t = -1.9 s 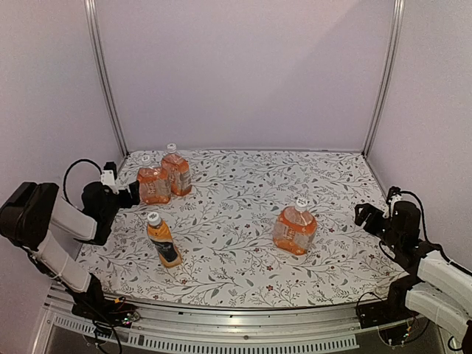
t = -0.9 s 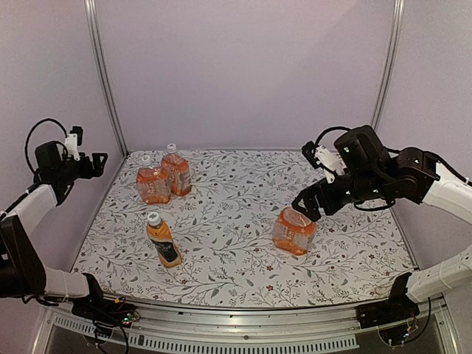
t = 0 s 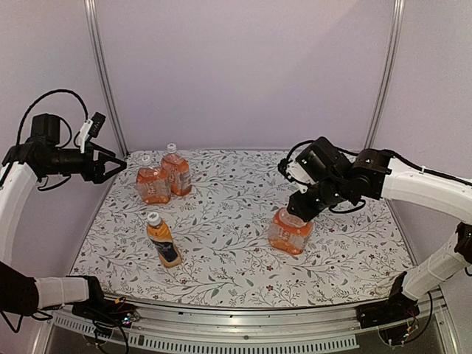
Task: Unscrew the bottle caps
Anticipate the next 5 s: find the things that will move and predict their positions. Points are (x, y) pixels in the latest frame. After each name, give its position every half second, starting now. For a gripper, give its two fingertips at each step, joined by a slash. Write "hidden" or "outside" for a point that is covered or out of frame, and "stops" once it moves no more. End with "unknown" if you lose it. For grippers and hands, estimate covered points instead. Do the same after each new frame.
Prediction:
large clear bottle with orange label: (291, 229) (231, 183) (188, 188) (177, 174) (176, 148) (174, 139) (173, 137) (173, 136) (170, 160) (167, 183) (171, 175)
white bottle cap: hidden (265, 152) (224, 151) (215, 138) (217, 128) (221, 132) (224, 137) (224, 136) (220, 160) (214, 187) hidden
robot's left gripper: (114, 156)/(125, 165) (132, 128)/(133, 162) (160, 153)/(149, 192) (170, 163)/(166, 191) (168, 150)/(169, 165) (170, 134)/(173, 152) (167, 126)/(171, 143) (167, 127)/(171, 144) (163, 140)/(165, 158) (162, 173)/(161, 192) (167, 164)/(168, 182)
robot's right gripper: (290, 210)/(296, 205) (251, 147)/(256, 146) (206, 161)/(211, 155) (205, 147)/(210, 141) (203, 144)/(230, 132) (220, 131)/(241, 136) (219, 143)/(228, 146) (219, 143)/(227, 145) (213, 162)/(219, 159) (214, 198)/(215, 184) (214, 212)/(220, 157)

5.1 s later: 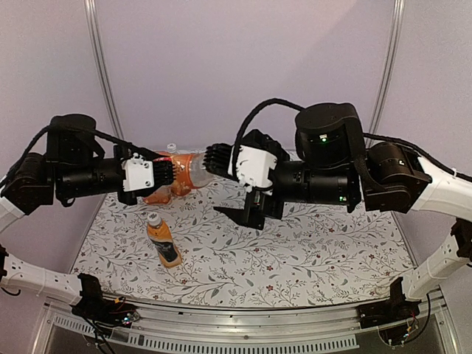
large clear bottle with orange label: (172, 173) (175, 136) (174, 132) (174, 132) (174, 149) (166, 180) (168, 182) (176, 157) (175, 150) (173, 152) (171, 188)
white bottle cap: hidden (226, 133) (225, 129) (224, 129) (223, 144) hidden (218, 183) (226, 158) (224, 150) (222, 152) (228, 195)
robot's left gripper: (168, 158)/(170, 176) (168, 127)/(173, 143) (166, 123)/(171, 139) (166, 123)/(172, 140) (166, 137)/(170, 154) (167, 166)/(167, 185) (166, 168)/(166, 187) (168, 147)/(172, 164) (167, 140)/(171, 157) (166, 141)/(170, 158) (167, 173)/(167, 191)
robot's right gripper: (216, 207)/(227, 152) (223, 139)/(249, 140) (222, 131)/(234, 138) (219, 134)/(226, 138) (216, 155)/(223, 152) (217, 193)/(218, 178) (210, 216)/(208, 158) (228, 149)/(256, 126) (217, 149)/(233, 154) (218, 154)/(225, 156) (221, 211)/(224, 196)

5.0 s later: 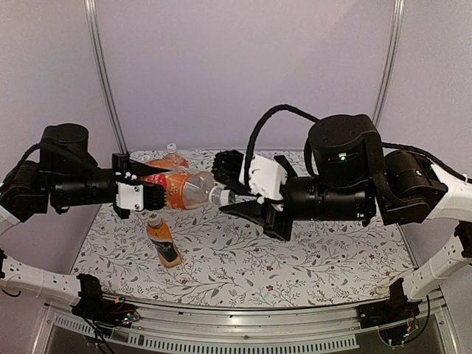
large clear bottle with orange label: (170, 188) (174, 185) (170, 139) (170, 139) (168, 139) (169, 142) (166, 143) (166, 145) (168, 146) (197, 143) (324, 159)
white bottle cap: (226, 198) (267, 157) hidden hidden (316, 235) stops
robot's left gripper: (167, 171)/(167, 190) (166, 169)/(167, 188) (157, 133)/(162, 152) (158, 134)/(163, 153) (155, 133)/(160, 153) (156, 135)/(161, 154) (156, 140)/(161, 159) (158, 141)/(162, 160) (158, 141)/(162, 161) (153, 126)/(165, 178) (147, 125)/(161, 176)
robot's right gripper: (221, 209)/(224, 195) (257, 160)/(262, 147) (321, 199)/(328, 196) (316, 236)/(323, 234) (304, 241)/(325, 234) (256, 188)/(279, 172) (204, 170)/(212, 125) (194, 148)/(208, 114) (198, 142)/(205, 126) (208, 138)/(215, 128) (330, 128)/(339, 127)

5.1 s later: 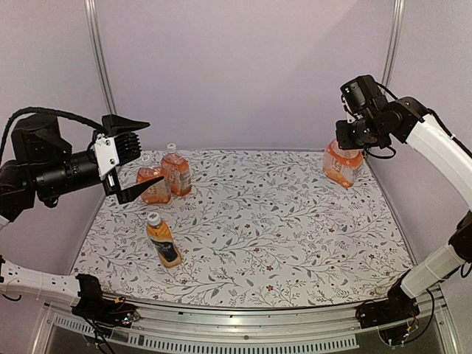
large clear bottle with orange label: (344, 161) (345, 185) (340, 193) stops
slim orange bottle with dark label: (164, 240) (164, 240) (164, 240) (164, 240) (163, 240) (162, 240) (158, 240) (156, 241) (159, 230) (149, 197) (144, 179)
robot's left gripper: (146, 125)/(161, 176) (146, 126)/(160, 177) (145, 126)/(160, 177) (118, 137)/(144, 166) (86, 172)/(113, 174) (88, 179)/(112, 180) (93, 182)/(117, 184) (95, 182)/(117, 184) (123, 188)/(136, 216) (148, 186)/(152, 218) (147, 187)/(150, 204)
robot's right gripper: (340, 139)/(349, 139) (346, 173)/(353, 175) (334, 170)/(360, 176) (321, 147)/(350, 149) (176, 189)/(200, 163) (135, 238)/(157, 215) (137, 227)/(158, 209) (144, 219)/(152, 213) (163, 192)/(172, 187) (150, 155)/(158, 152) (148, 161)/(168, 155)

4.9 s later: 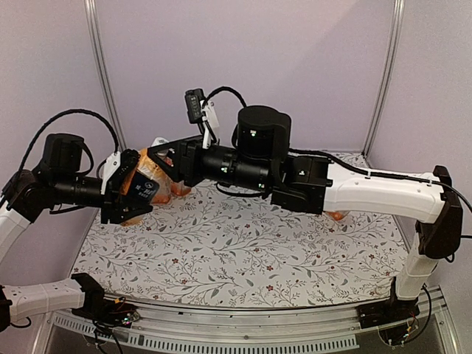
slim orange bottle with dark label: (144, 182) (142, 166) (143, 166) (147, 169) (146, 172) (148, 176) (149, 177) (148, 177) (148, 179) (144, 200) (140, 214)
robot's left gripper: (149, 190)/(151, 208) (134, 168)/(140, 187) (133, 155)/(137, 173) (134, 155)/(138, 174) (136, 156)/(143, 186) (141, 167)/(144, 185) (141, 169)/(143, 184) (140, 169)/(143, 184) (140, 168)/(143, 184) (140, 196)/(139, 213) (141, 211)/(139, 228)
robot's right gripper: (148, 154)/(161, 150) (173, 159)/(199, 155) (161, 164)/(180, 164) (166, 175)/(174, 175) (167, 176)/(175, 176) (166, 178)/(174, 178) (175, 170)/(190, 171) (172, 170)/(186, 172) (171, 177)/(176, 178) (167, 212)/(172, 204) (168, 231)/(166, 217)

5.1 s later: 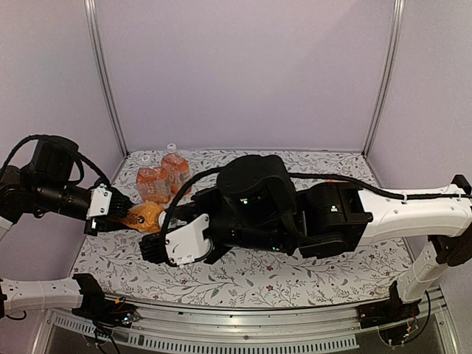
slim orange bottle with dark label: (139, 216) (145, 194) (151, 179) (150, 182) (150, 185) (146, 200) (140, 222) (142, 214) (149, 193) (150, 183) (150, 182)
robot's left gripper: (141, 211)/(138, 227) (142, 190)/(143, 207) (141, 170)/(144, 186) (142, 170)/(145, 186) (141, 170)/(144, 186) (143, 198)/(143, 215) (145, 211)/(142, 228) (142, 207)/(141, 224) (143, 184)/(145, 200) (142, 175)/(145, 191) (142, 173)/(144, 189)
robot's right gripper: (168, 230)/(165, 217) (174, 218)/(189, 164) (167, 177)/(190, 180) (168, 174)/(182, 179) (173, 173)/(179, 175) (170, 224)/(173, 212) (170, 244)/(166, 232) (172, 260)/(157, 213) (198, 155)/(224, 140) (175, 177)/(193, 182) (171, 177)/(181, 181)

